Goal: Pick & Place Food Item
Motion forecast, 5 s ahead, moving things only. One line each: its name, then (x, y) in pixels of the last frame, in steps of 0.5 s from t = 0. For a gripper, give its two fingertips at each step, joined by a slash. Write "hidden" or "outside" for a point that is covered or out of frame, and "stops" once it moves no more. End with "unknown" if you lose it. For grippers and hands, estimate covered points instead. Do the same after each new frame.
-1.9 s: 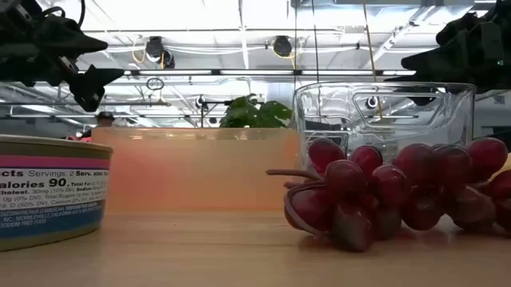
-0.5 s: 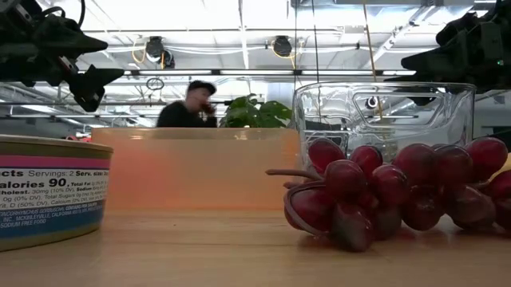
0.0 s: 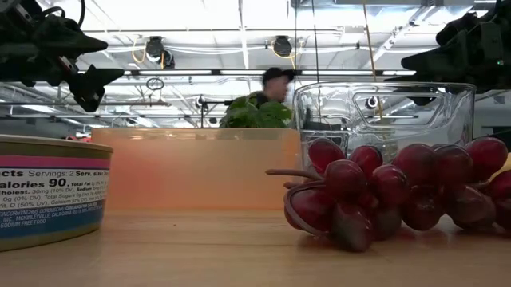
robot's right gripper: (393, 106)/(379, 119) (393, 106)/(379, 118) (393, 106)/(379, 118) (393, 106)/(379, 118) (393, 106)/(379, 118) (393, 106)/(379, 118) (396, 51)/(379, 85) (402, 33)/(383, 67) (391, 26)/(373, 64) (469, 72)/(448, 96) outside/(500, 128)

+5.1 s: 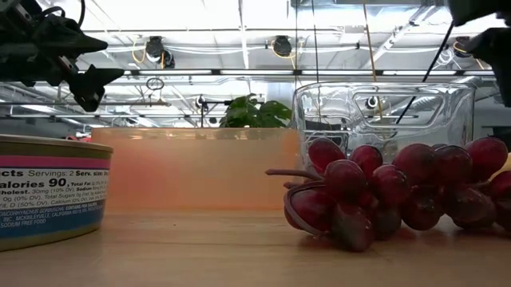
yellow-green pear: hidden hidden hidden hidden (442, 46) (347, 25) (322, 94) (314, 115) (311, 122) (307, 130) (313, 146)
robot's right gripper: outside/(502, 135) outside outside outside/(504, 137) (453, 65)/(436, 76) (338, 34)/(334, 49) (306, 115)/(302, 115) (284, 95)/(285, 95) (300, 104)/(300, 107) (301, 141)/(297, 139) (312, 172)/(304, 165)

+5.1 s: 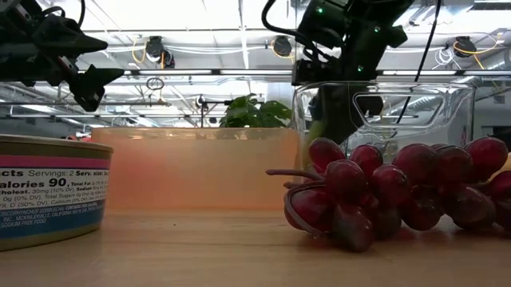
bright green oval fruit: hidden hidden hidden hidden hidden hidden hidden hidden (411, 33) (361, 75) (363, 140)
robot's right gripper: (313, 174)/(305, 166) (308, 158)/(300, 150) (449, 71)/(446, 86) outside outside outside outside outside (361, 1)/(356, 44) (326, 98)/(330, 110) (341, 165)/(342, 161)

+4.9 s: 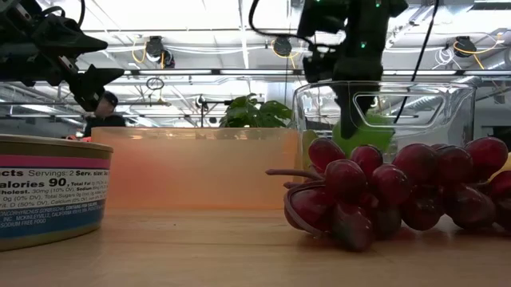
bright green oval fruit: (363, 139) (363, 150) (363, 150) (364, 149) (366, 150) (381, 151) (396, 152) (399, 152) (400, 152) (397, 151) (393, 151)
robot's right gripper: (340, 160)/(342, 158) (338, 172)/(339, 167) (333, 162)/(334, 159) (336, 112)/(341, 120) (362, 117)/(359, 131) (485, 23)/(453, 78) outside outside outside outside outside/(471, 67)

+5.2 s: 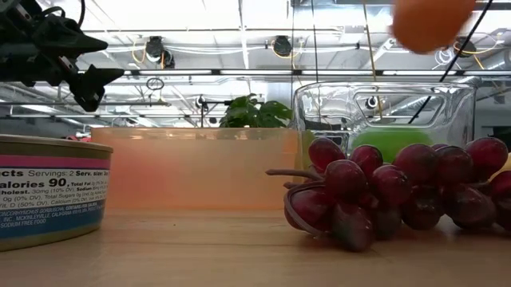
bright green oval fruit: (392, 151) (381, 151) (385, 151) stops
orange fruit: (431, 18) (349, 2) (335, 0) hidden hidden hidden (309, 11) (324, 59) (339, 106) (351, 145) (351, 159)
robot's right gripper: (418, 21)/(395, 55) (335, 12)/(330, 30) outside/(315, 13) outside outside outside (299, 25)/(297, 52) (333, 133)/(336, 142) (348, 159)/(350, 163) (343, 168)/(344, 170) (342, 167)/(340, 169)

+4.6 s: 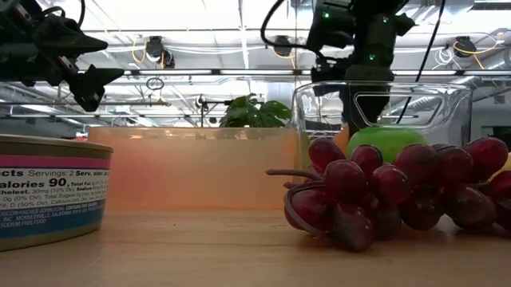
orange fruit: (351, 147) (351, 163) stops
red bell pepper: hidden hidden hidden hidden hidden hidden hidden hidden hidden (477, 53) (429, 39)
robot's right gripper: (344, 168)/(345, 170) (341, 167)/(340, 169) (340, 154)/(338, 158) (375, 103)/(374, 117) (461, 74)/(447, 103) outside outside outside outside (471, 55)/(460, 71) (413, 48)/(414, 57)

